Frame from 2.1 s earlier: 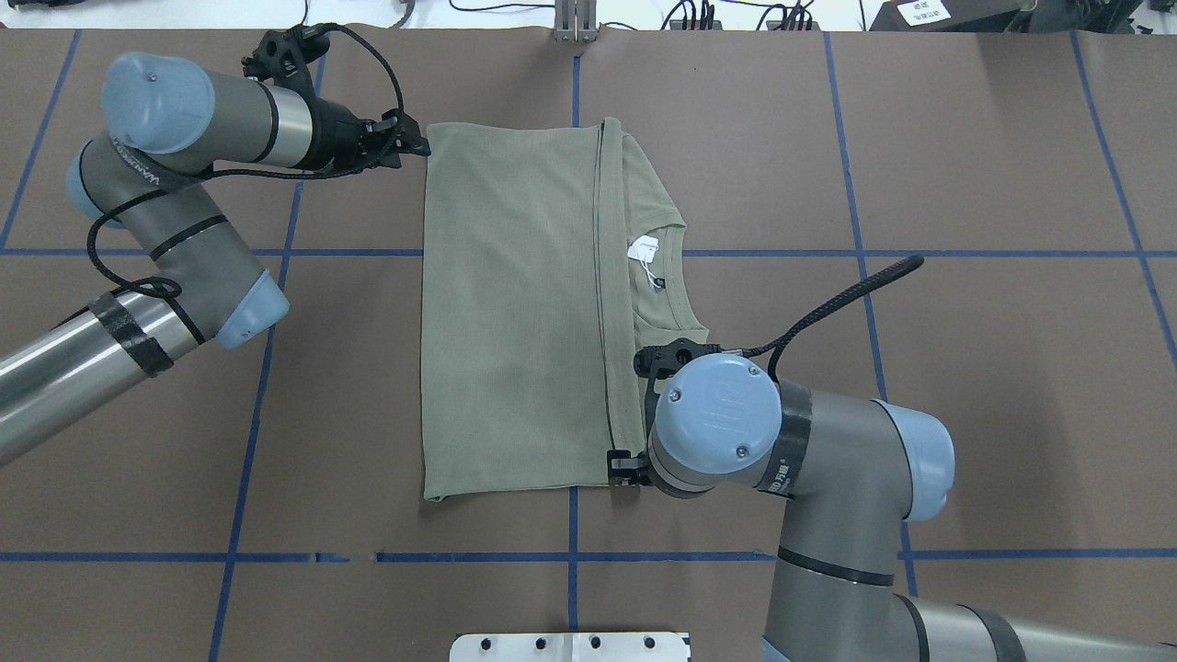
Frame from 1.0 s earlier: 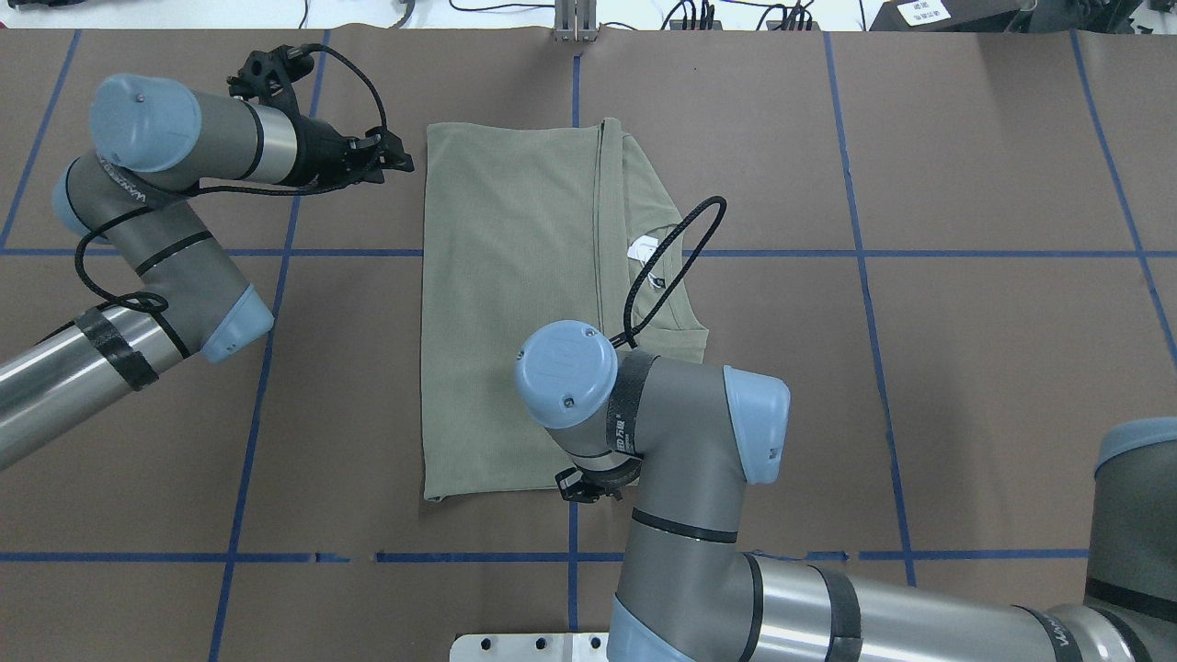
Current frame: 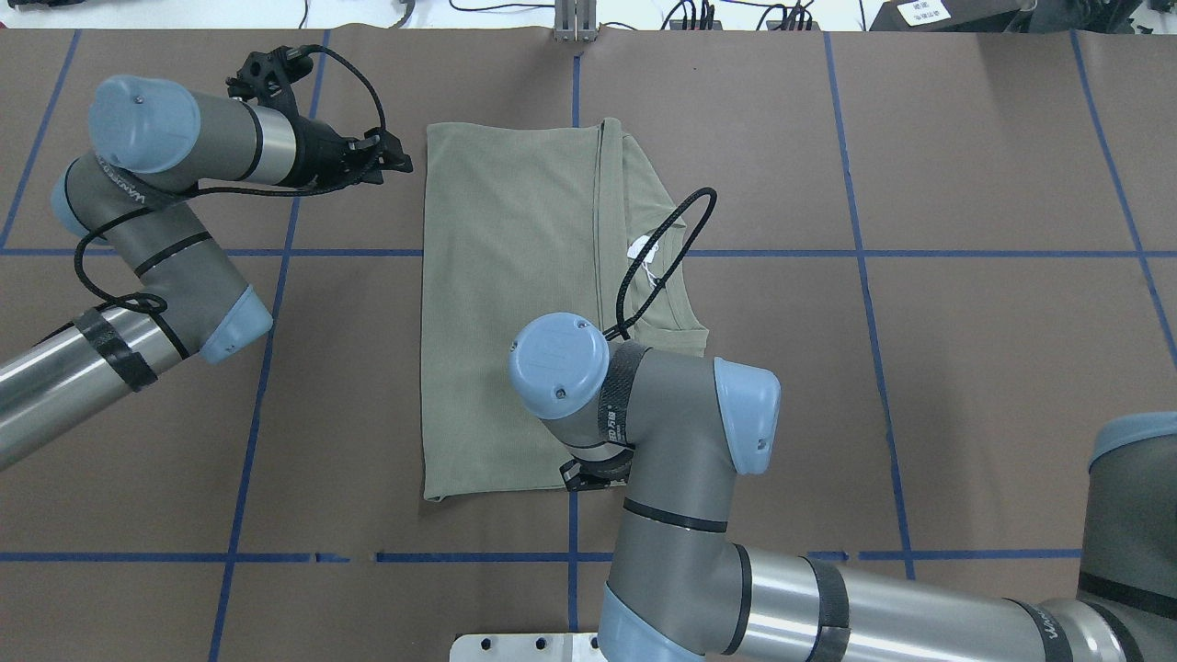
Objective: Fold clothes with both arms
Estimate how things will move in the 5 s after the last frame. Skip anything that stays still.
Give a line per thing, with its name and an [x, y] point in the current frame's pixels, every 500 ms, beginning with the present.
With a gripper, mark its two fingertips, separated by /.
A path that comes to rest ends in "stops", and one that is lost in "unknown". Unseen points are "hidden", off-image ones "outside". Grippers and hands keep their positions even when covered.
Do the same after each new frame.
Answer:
robot's right gripper: [625, 479]/[638, 473] [648, 470]/[648, 470] [703, 484]/[703, 484] [697, 492]/[720, 482] [677, 454]/[736, 431] [639, 346]/[704, 322] [619, 290]/[679, 267] [642, 268]/[700, 243] [670, 231]/[730, 207] [636, 267]/[705, 266] [625, 347]/[692, 375]

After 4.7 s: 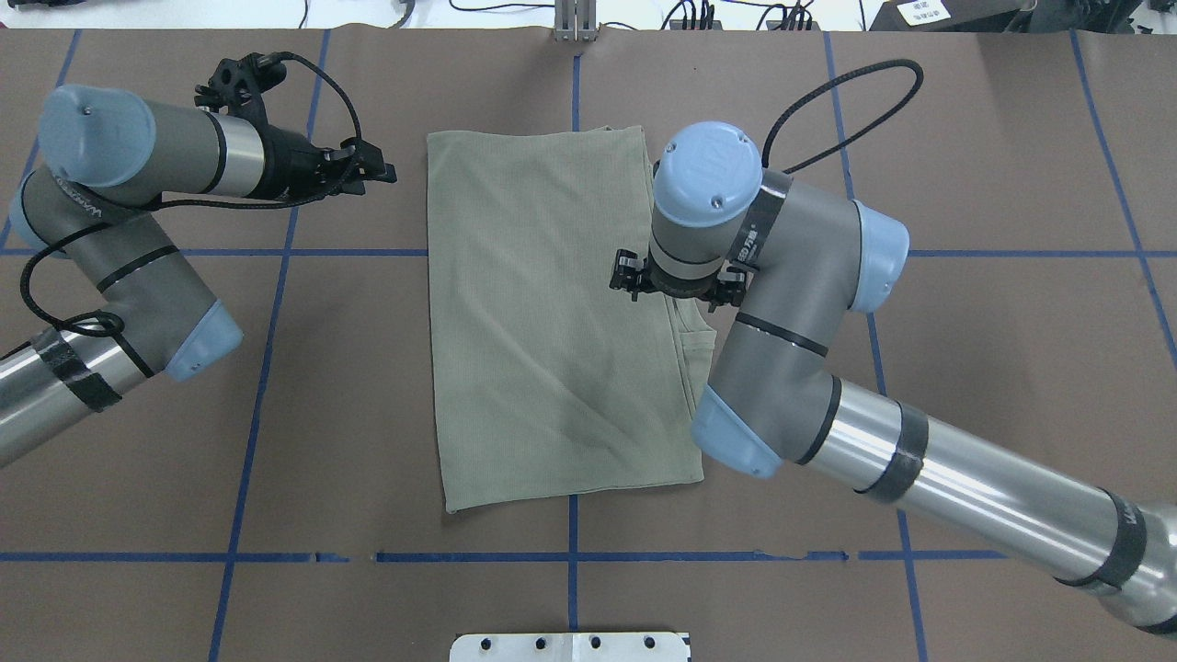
robot's left gripper: [365, 186]/[395, 175] [362, 188]/[391, 177] [361, 187]/[391, 176] [363, 184]/[393, 172] [364, 182]/[393, 170] [364, 181]/[393, 170] [364, 180]/[394, 168] [355, 191]/[384, 178] [373, 283]/[401, 259] [415, 406]/[447, 376] [431, 492]/[466, 463]
robot's right gripper: [635, 295]/[705, 304] [620, 378]/[684, 414] [631, 410]/[690, 451] [651, 419]/[703, 457] [660, 426]/[705, 459] [676, 443]/[684, 448] [669, 434]/[672, 436] [664, 434]/[667, 437] [665, 457]/[668, 460] [669, 467]/[671, 470] [667, 468]/[670, 471]

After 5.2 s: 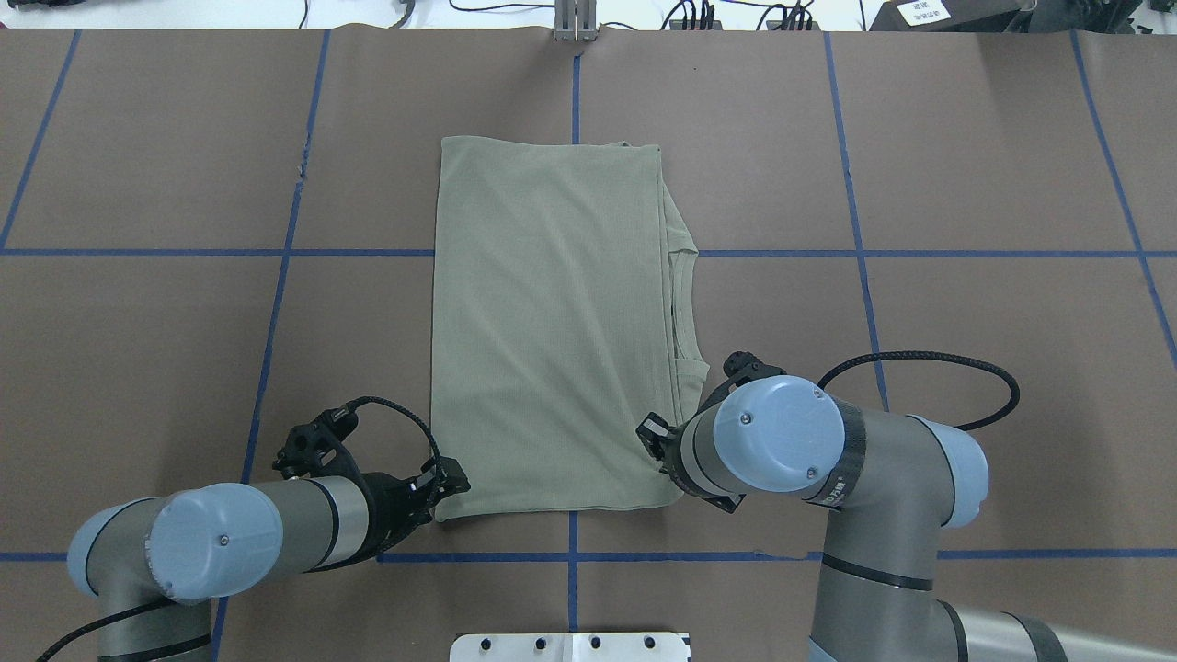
olive green t-shirt: [563, 331] [563, 331] [563, 331] [567, 325] [570, 318] [574, 312] [573, 298] [571, 290] stops
robot's left gripper: [430, 510]/[465, 481] [432, 517]/[462, 493] [451, 504]/[452, 503] [447, 521]/[448, 520] [458, 531]/[460, 530] [469, 351]/[471, 349] [450, 243]/[451, 242] [445, 196]/[448, 194] [384, 153]/[413, 139] [307, 140]/[339, 135] [119, 109]/[151, 114]
robot's right gripper: [666, 468]/[669, 471] [666, 468]/[670, 471] [667, 468]/[670, 471] [680, 488]/[683, 491] [690, 471]/[694, 474] [680, 324]/[683, 327] [650, 237]/[652, 240] [656, 214]/[660, 218] [714, 151]/[756, 178] [838, 122]/[896, 144] [1041, 102]/[1108, 111]

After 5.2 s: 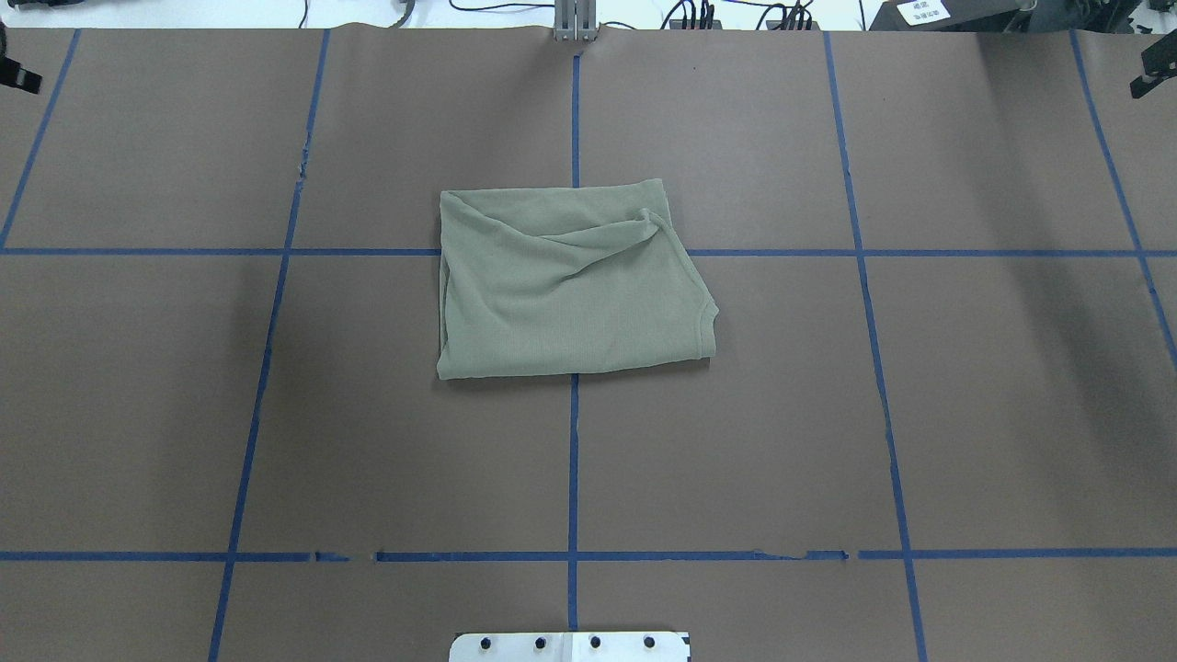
robot's left gripper: [5, 76]/[40, 87] outside outside outside outside outside outside stops
robot's right gripper: [1131, 96]/outside outside outside outside outside outside outside outside outside outside outside

